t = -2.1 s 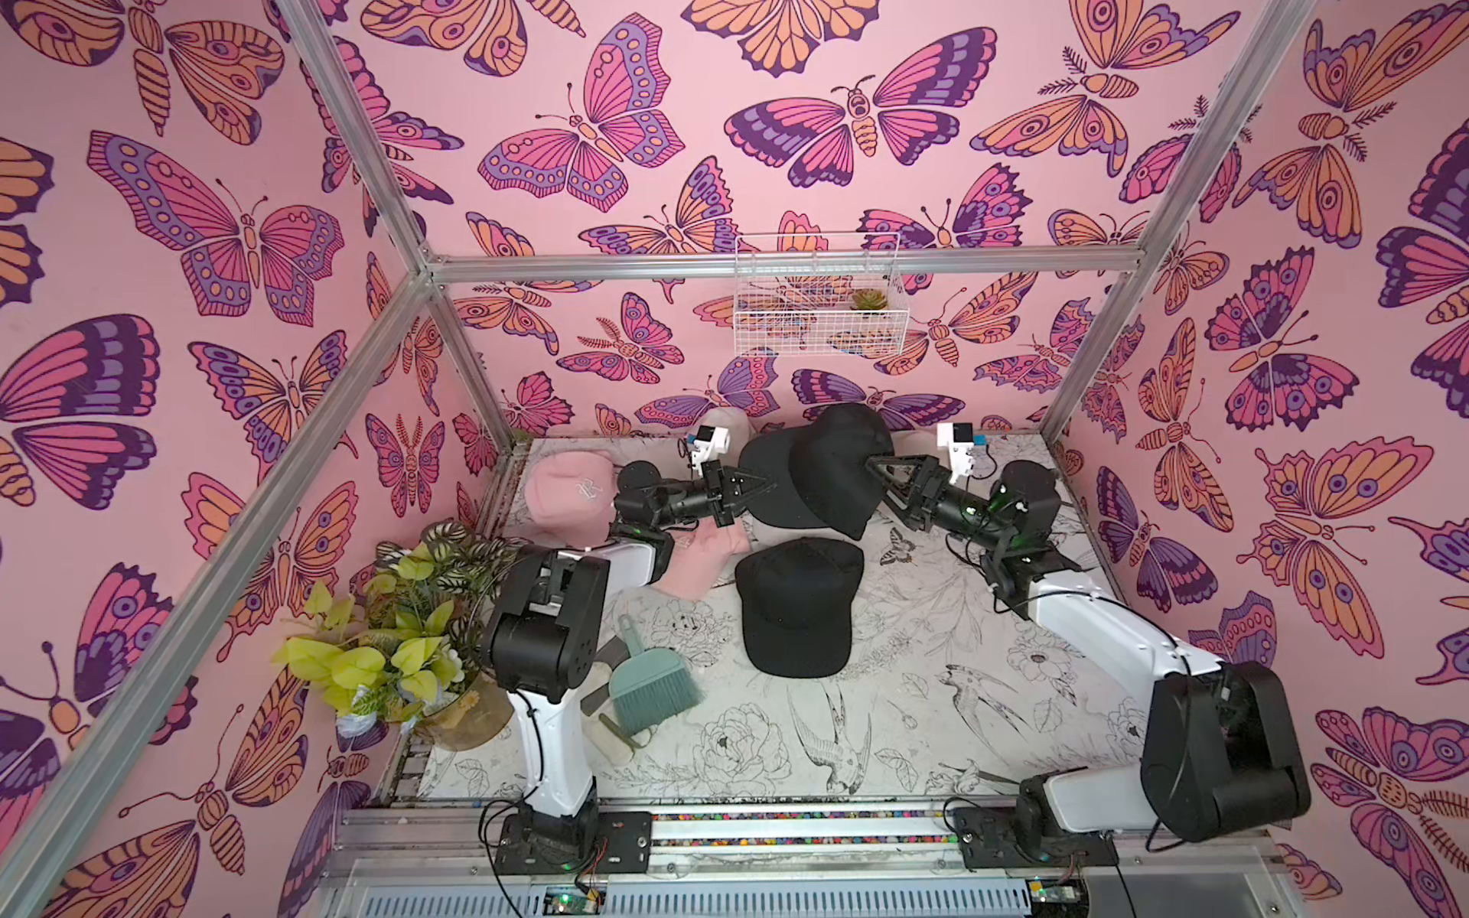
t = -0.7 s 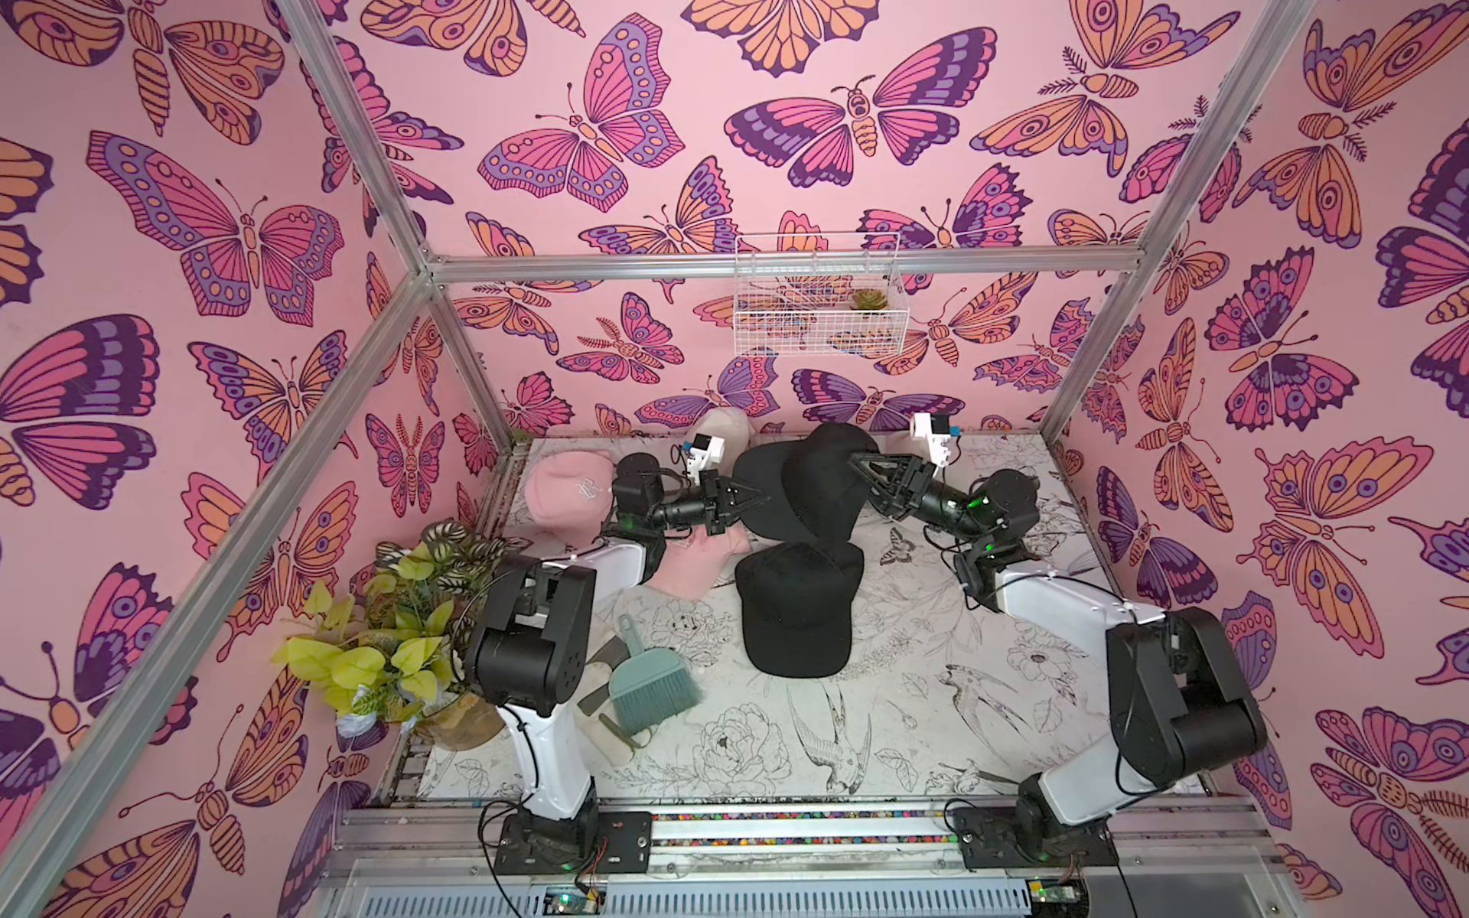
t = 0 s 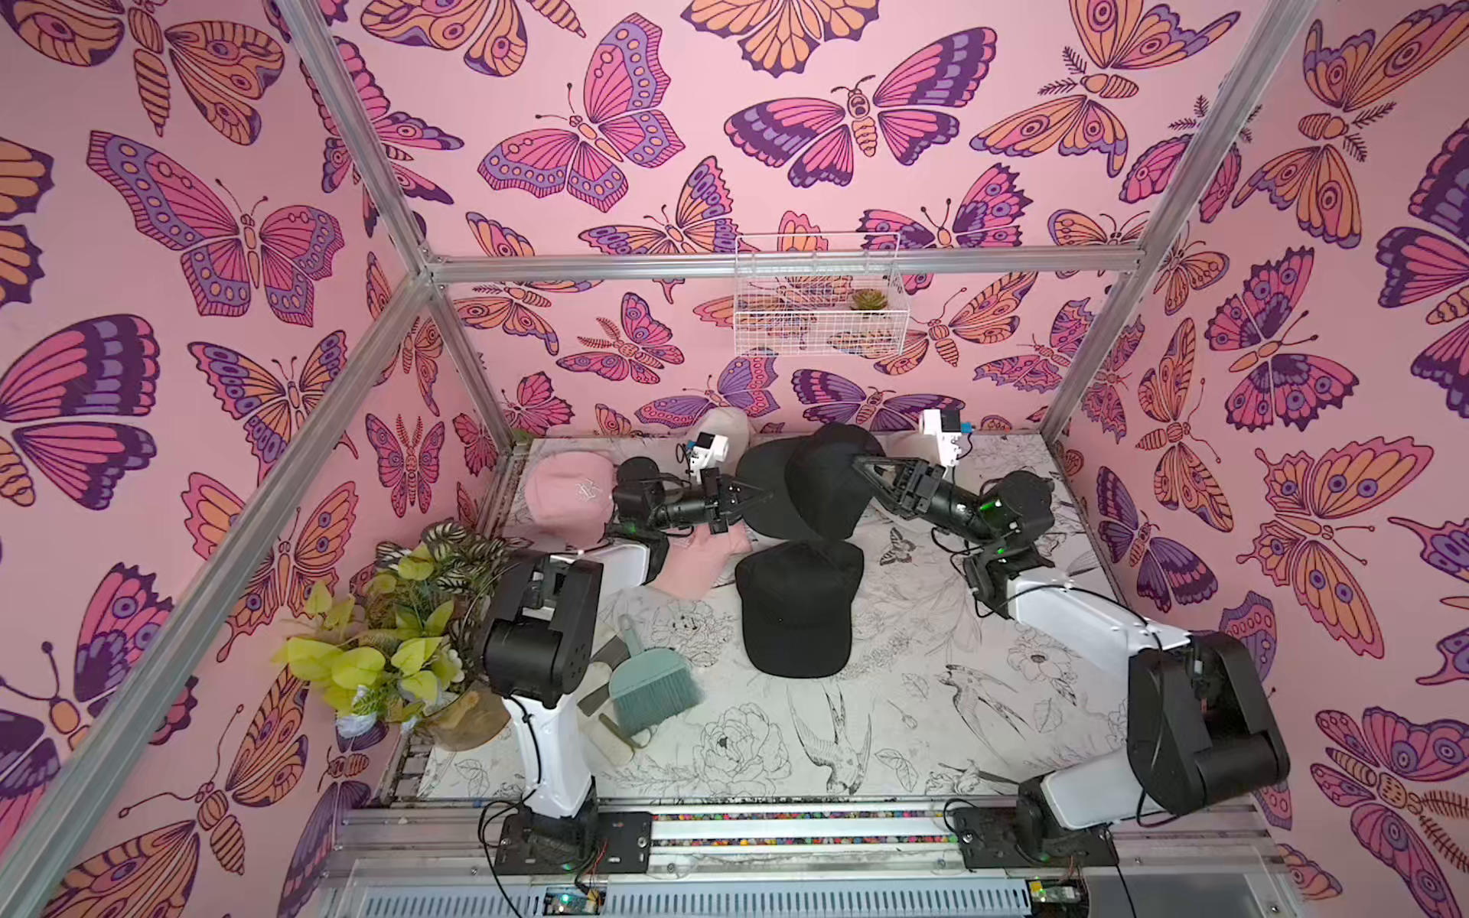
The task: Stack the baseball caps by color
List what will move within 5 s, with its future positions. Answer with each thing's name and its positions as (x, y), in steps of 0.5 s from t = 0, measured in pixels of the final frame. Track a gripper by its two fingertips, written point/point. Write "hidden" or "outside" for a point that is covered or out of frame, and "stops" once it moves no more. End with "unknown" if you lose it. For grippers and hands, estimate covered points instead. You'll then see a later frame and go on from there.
black baseball cap: (810, 482) (813, 493) (820, 529) (828, 674) (849, 659) (848, 663) (832, 661) (816, 660) (806, 657) (808, 631) (804, 610)
robot's left gripper: (772, 493)/(772, 492) (765, 501)/(766, 489) (723, 488)/(751, 482) (708, 491)/(741, 527) (761, 583)/(775, 639) (782, 603)/(794, 654) (791, 619)/(795, 653) (788, 624)/(788, 626) (785, 622)/(785, 624) (781, 586)/(781, 587) (772, 559)/(773, 560)
robot's right gripper: (856, 461)/(853, 465) (849, 471)/(849, 471) (806, 544)/(806, 541) (840, 654)/(839, 651) (857, 658)/(855, 655) (853, 664)/(851, 661) (847, 657)/(846, 654) (859, 662)/(852, 645) (864, 654)/(861, 645) (864, 593)/(864, 591) (848, 577)/(847, 575)

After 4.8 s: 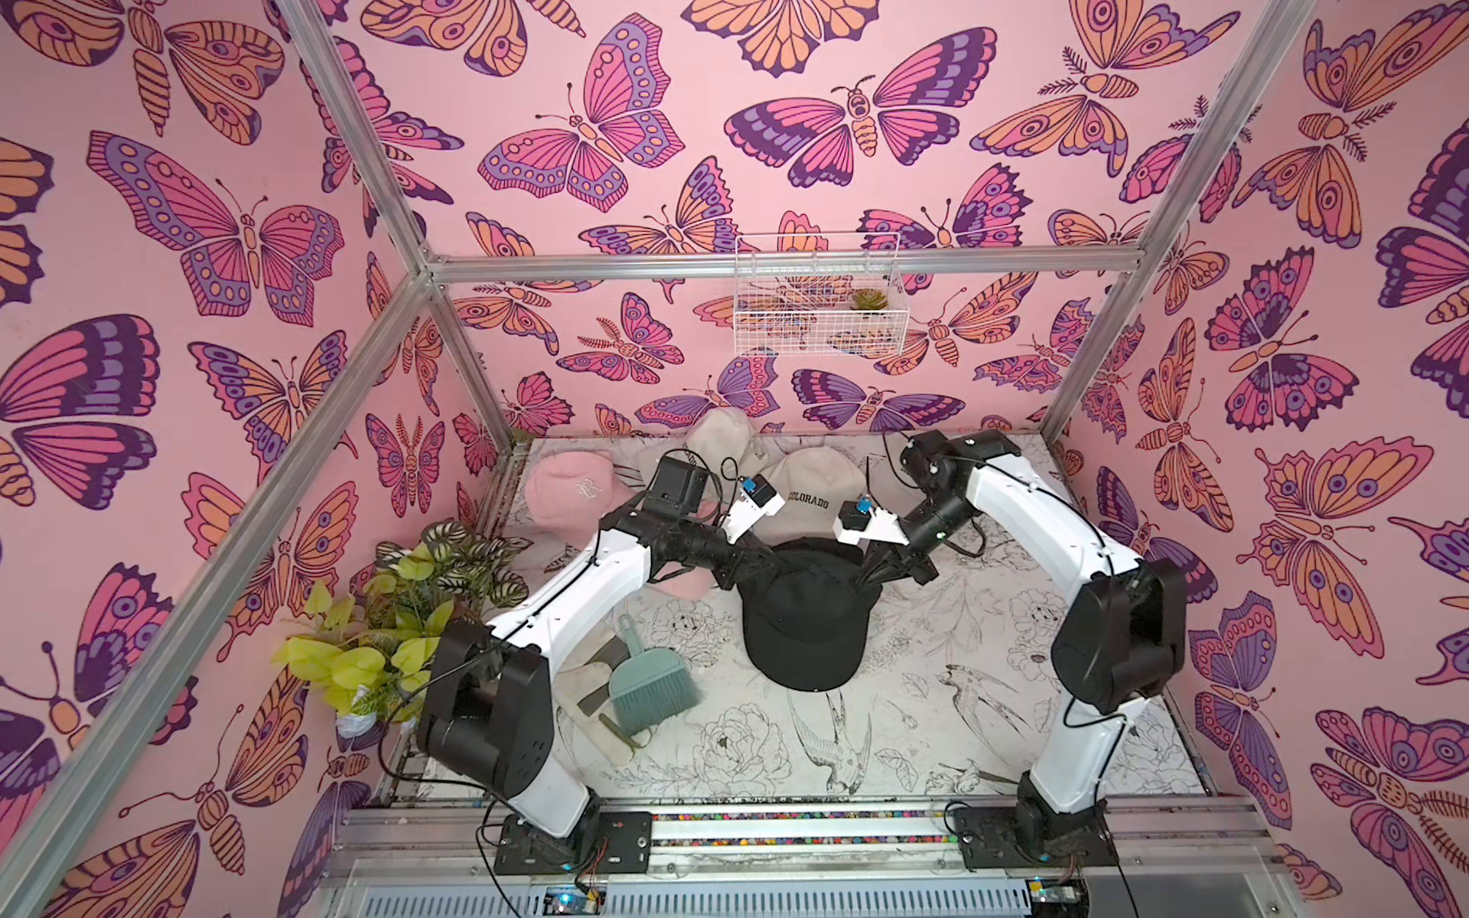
black baseball cap: (808, 617) (800, 602) (800, 600) (801, 601) (801, 601) (810, 594) (822, 592) (836, 583) stops
black baseball cap: (799, 606) (799, 606) (799, 606) (799, 606) (799, 606) (810, 599) (822, 597) (836, 588) stops
robot's left gripper: (778, 563)/(779, 564) (768, 545)/(768, 546) (767, 545)/(771, 548) (720, 543)/(762, 553) (734, 611)/(758, 614) (757, 610)/(769, 612) (772, 609)/(785, 611) (783, 598)/(796, 599) stops
robot's right gripper: (857, 586)/(856, 584) (837, 560)/(837, 558) (838, 560)/(841, 556) (859, 572)/(889, 557) (845, 626)/(866, 616) (836, 622)/(857, 616) (855, 613)/(880, 612) (881, 593)/(912, 597) (955, 480)/(991, 502) (944, 477)/(983, 494) (949, 465)/(975, 473)

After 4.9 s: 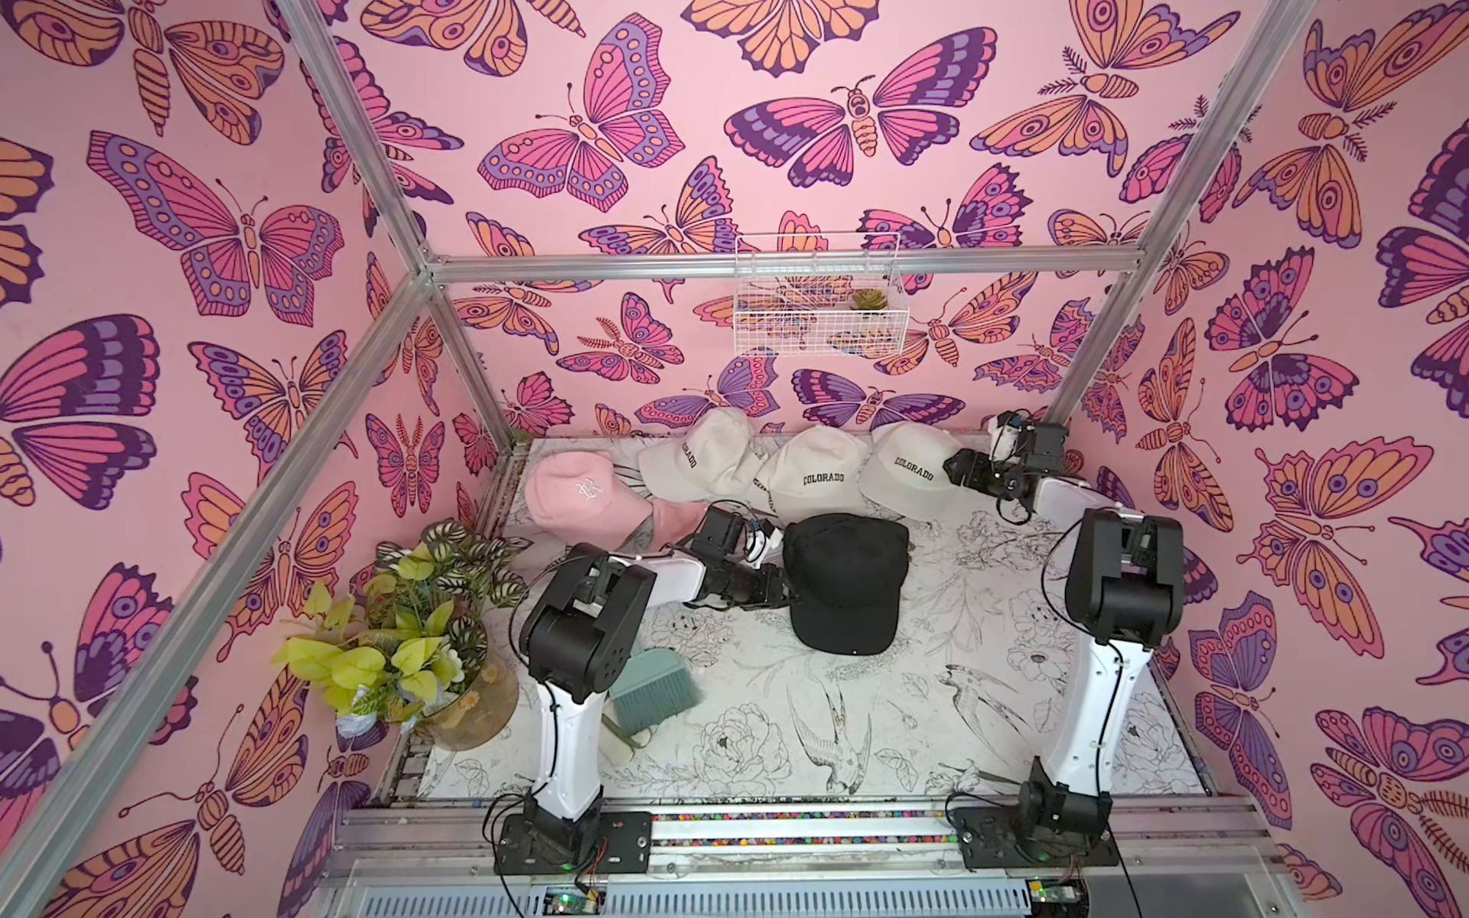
black baseball cap: (845, 583) (849, 581) (849, 581) (858, 576) (868, 571) (932, 560) (966, 549) stops
black baseball cap: (845, 588) (849, 585) (849, 585) (858, 581) (868, 576) (932, 565) (966, 553) stops
white Colorado cap: (916, 470) (911, 466) (916, 466) (955, 452) (994, 438) (1024, 438) (1012, 431) (919, 487) (852, 520) (834, 524) (821, 536)
robot's left gripper: (786, 601)/(803, 599) (789, 597)/(806, 595) (775, 605)/(802, 604) (778, 600)/(812, 600) (811, 584)/(842, 583) (874, 570)/(908, 565) (908, 568)/(947, 560) (804, 539)/(844, 534) (774, 544)/(801, 531) (800, 528)/(801, 528) (775, 530)/(776, 530)
robot's right gripper: (945, 464)/(978, 474) (961, 461)/(963, 462) (944, 412)/(987, 410) (927, 467)/(939, 466) (1001, 444)/(1005, 444) (1038, 451)/(1042, 452) (1024, 444)/(1027, 445) (944, 491)/(947, 491) (854, 529)/(856, 528) (847, 553)/(860, 547) (919, 600)/(965, 625)

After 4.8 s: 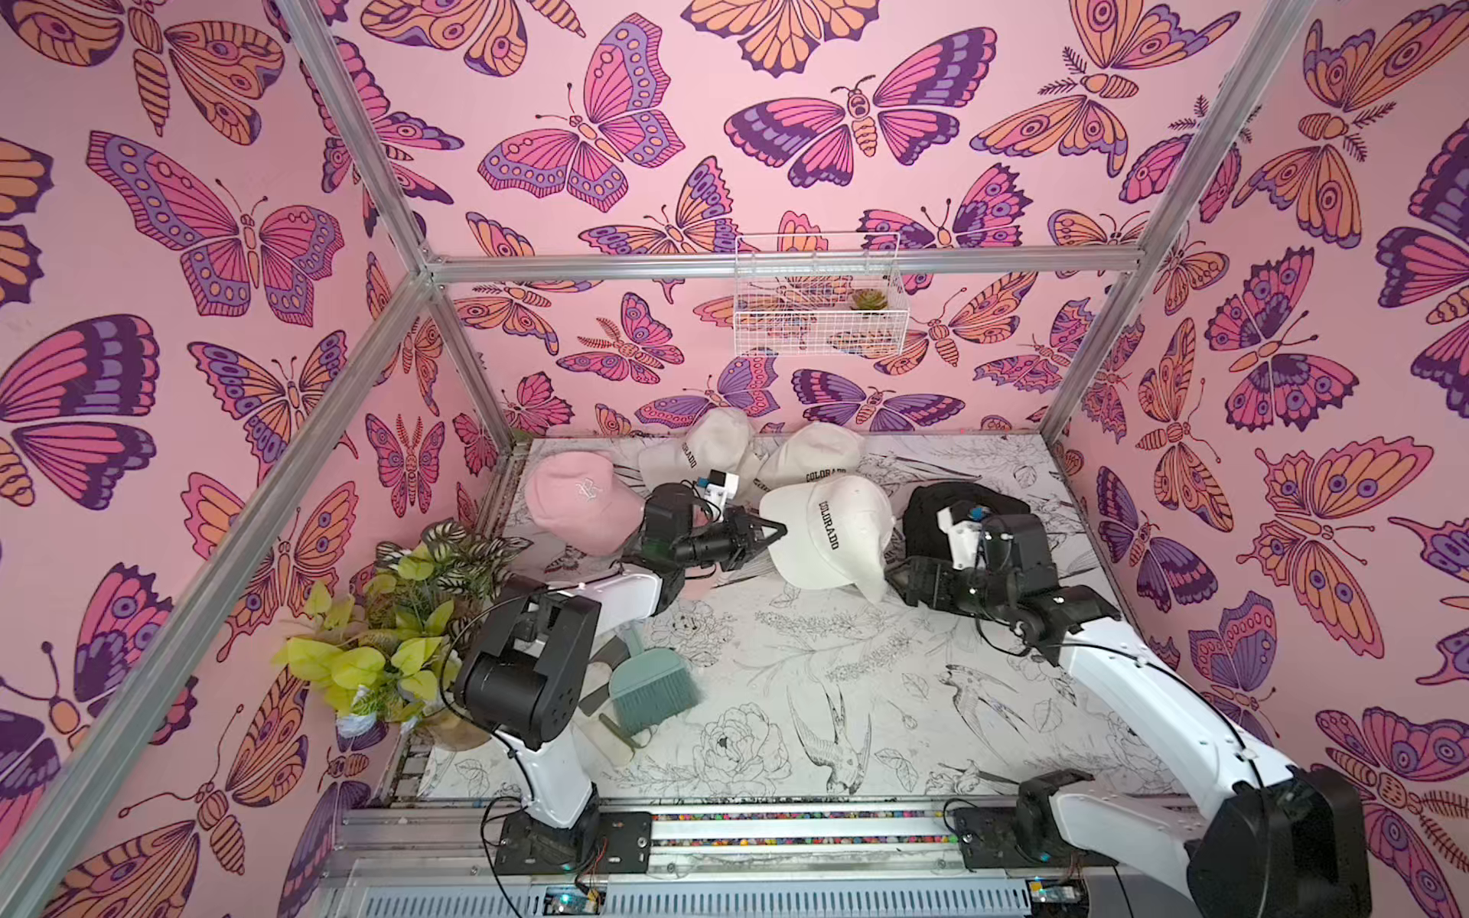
black baseball cap: (966, 549) (961, 537) (954, 518) (942, 488) stops
black baseball cap: (966, 553) (961, 541) (954, 523) (942, 493) stops
robot's right gripper: (888, 575)/(934, 581) (924, 614)/(965, 651) (933, 556)/(970, 586) (930, 522)/(964, 551) (931, 525)/(961, 561) (884, 506)/(905, 530) (861, 500)/(880, 524) (856, 476)/(865, 494) (854, 483)/(862, 494) (853, 496)/(853, 496) (844, 482)/(845, 481)

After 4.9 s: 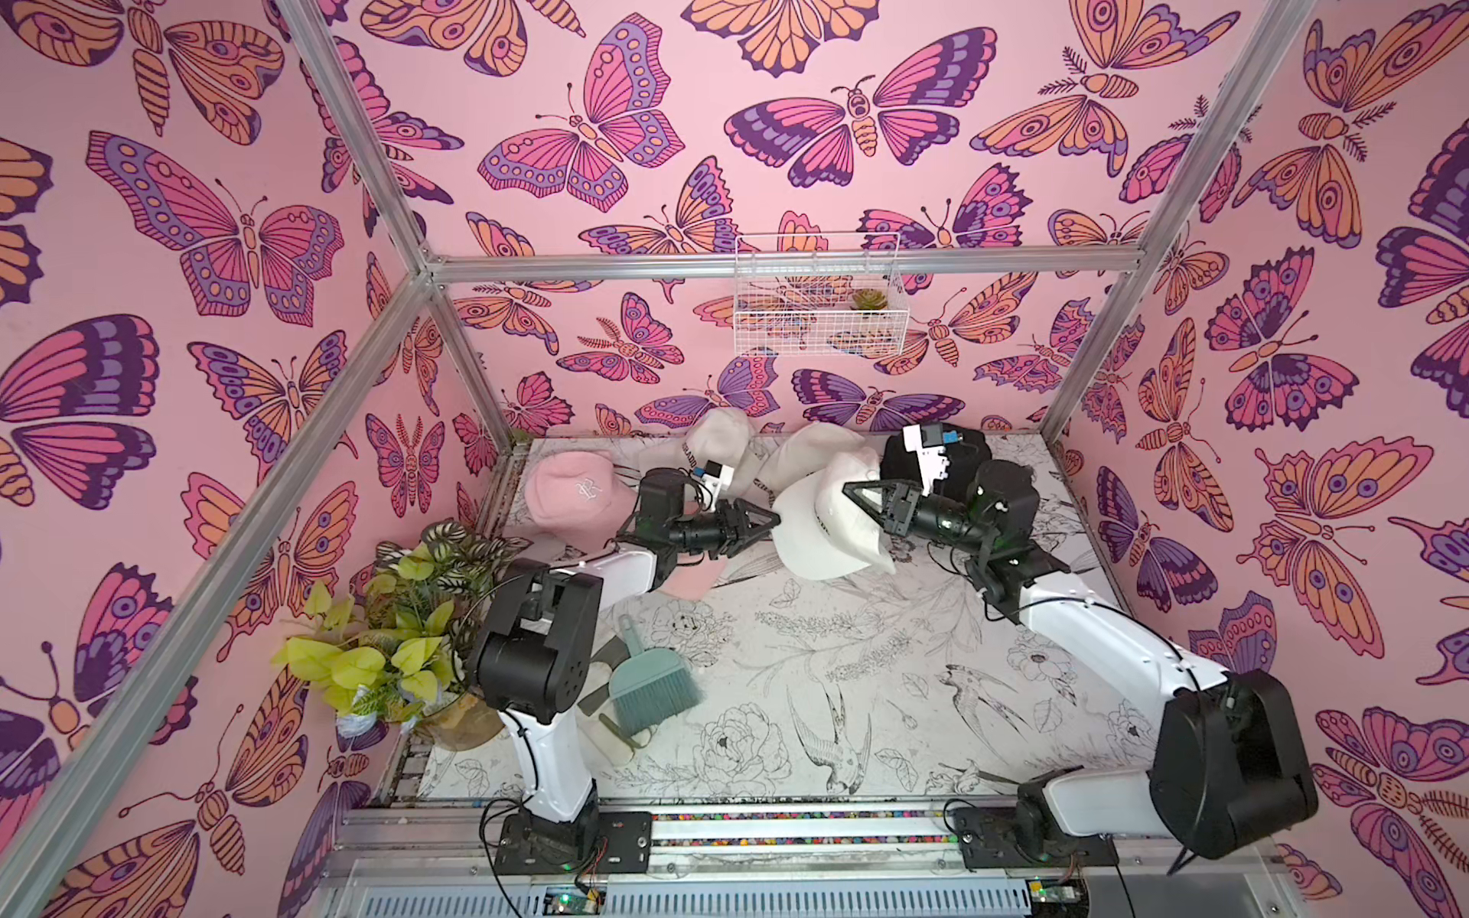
white Colorado cap: (831, 516) (823, 555) (815, 593) (807, 625) (804, 630) (785, 651) (785, 642) (796, 637) stops
robot's left gripper: (769, 531)/(780, 519) (705, 520)/(748, 514) (733, 524)/(761, 571) (777, 589)/(786, 634) (781, 614)/(784, 632) (771, 604)/(771, 606) (770, 599)/(770, 600) (777, 581)/(777, 581) stops
robot's right gripper: (845, 487)/(846, 487) (835, 513)/(836, 511) (829, 629)/(828, 626) (834, 651)/(833, 647) (828, 649)/(826, 646) (845, 664)/(836, 639) (853, 654)/(851, 648) (856, 629)/(855, 627) (847, 617)/(846, 613) (847, 605)/(850, 599) (848, 598)/(851, 588)

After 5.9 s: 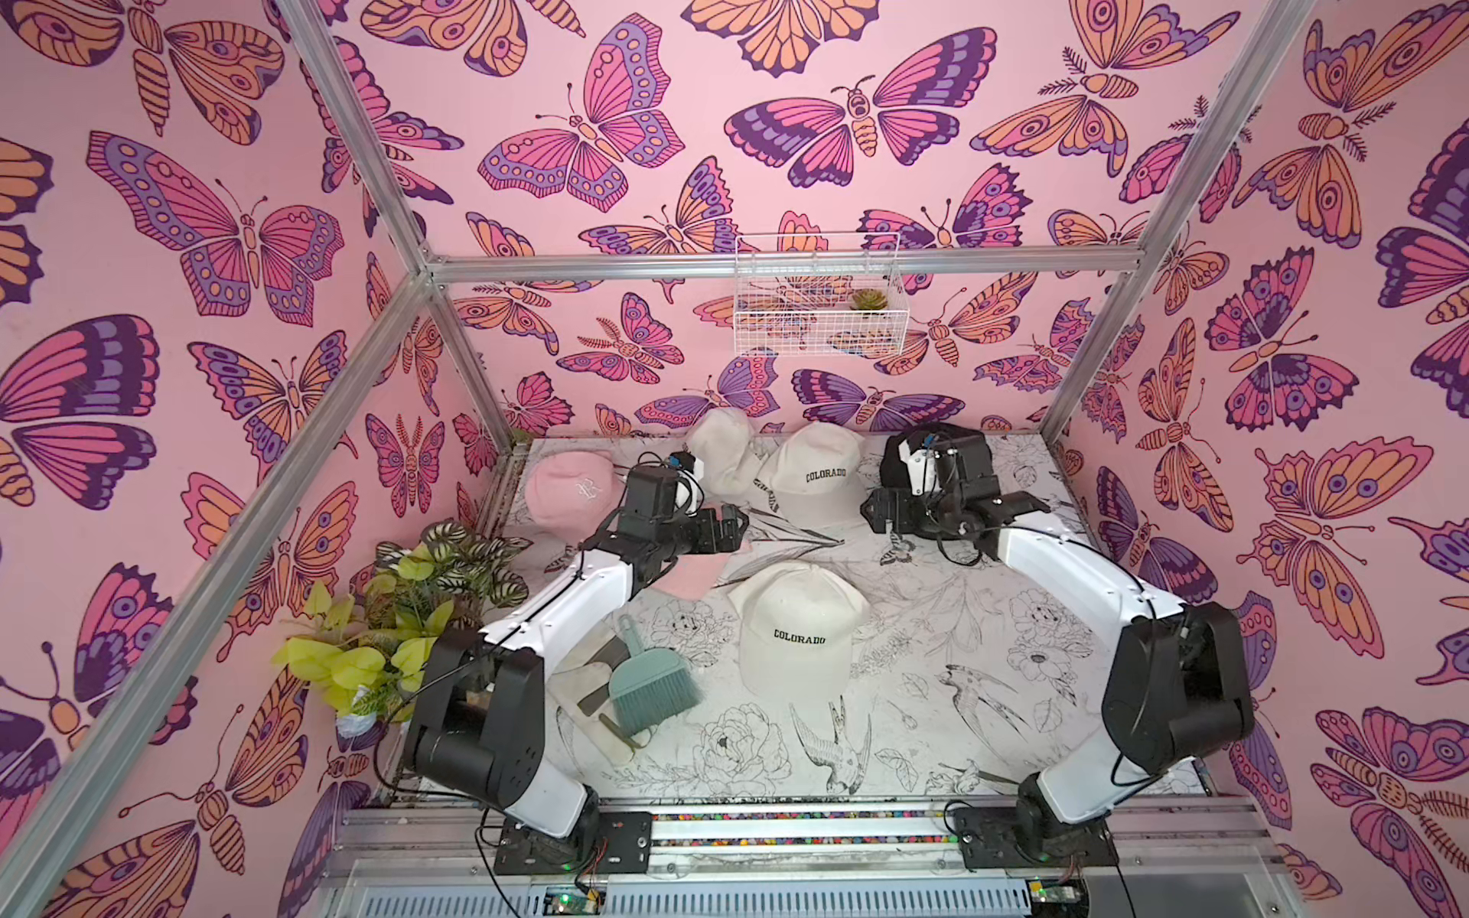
robot's left gripper: (699, 523)/(747, 521) (649, 554)/(699, 537) (632, 561)/(679, 538) (651, 555)/(692, 533) (659, 559)/(696, 534) (666, 550)/(700, 523) (728, 532)/(755, 513) (791, 508)/(809, 492) (811, 484)/(813, 482) (793, 486)/(794, 486) (762, 504)/(763, 504)
robot's right gripper: (862, 509)/(911, 508) (852, 488)/(876, 526) (841, 477)/(851, 520) (831, 480)/(838, 510) (836, 483)/(837, 485) (832, 483)/(833, 486) (821, 489)/(822, 491) (851, 483)/(851, 484) (859, 493)/(858, 495) (868, 510)/(896, 530) (875, 498)/(921, 480)

